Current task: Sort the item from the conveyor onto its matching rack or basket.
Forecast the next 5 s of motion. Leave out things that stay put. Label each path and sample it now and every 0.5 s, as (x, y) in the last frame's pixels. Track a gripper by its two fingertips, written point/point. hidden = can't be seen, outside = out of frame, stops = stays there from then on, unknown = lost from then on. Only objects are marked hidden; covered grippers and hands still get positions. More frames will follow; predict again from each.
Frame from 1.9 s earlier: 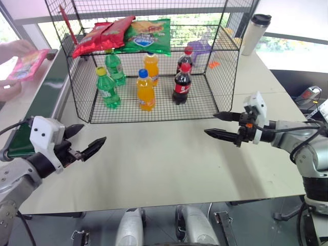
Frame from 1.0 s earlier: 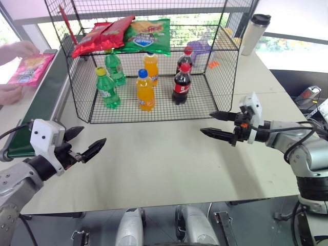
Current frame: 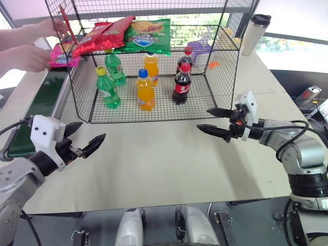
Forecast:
pink chip bag: (65, 55) (55, 69) (46, 89) (36, 109) (28, 131) (28, 132) (30, 132) (28, 132) (28, 130) (22, 123) (23, 122)
left gripper: (83, 122)/(106, 134) (81, 124)/(105, 135) outside outside outside (10, 145)/(5, 158) (9, 137)/(6, 152) (13, 138)/(10, 153) (0, 143)/(1, 154) (3, 133)/(7, 142) (16, 127)/(17, 134)
right gripper: (206, 111)/(196, 126) (203, 110)/(194, 125) (180, 105)/(172, 123) (156, 100)/(151, 121) (149, 99)/(144, 120) (154, 98)/(148, 118) (158, 100)/(151, 120) (160, 103)/(152, 123) stops

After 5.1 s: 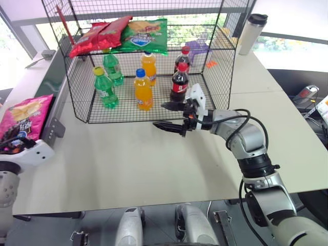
pink chip bag: (24, 122) (23, 115) (5, 67) (54, 47) (86, 45) (100, 45) (124, 45) (196, 21) (226, 12) (206, 24) (192, 29)
left gripper: (18, 126)/(18, 132) (17, 120)/(20, 123) outside outside (51, 0)/(50, 2) (66, 5)/(64, 8) (80, 15)/(79, 19) (73, 26)/(80, 32) (82, 42)/(94, 50) (98, 66)/(112, 74) (105, 79)/(121, 87)
right gripper: (161, 105)/(153, 124) (161, 104)/(153, 122) (170, 90)/(163, 103) (171, 77)/(170, 88) (156, 67)/(154, 80) (143, 63)/(140, 73) (146, 59)/(144, 61) (204, 28)/(202, 27) (227, 20)/(227, 16) (204, 28)/(204, 24) (187, 38)/(193, 26)

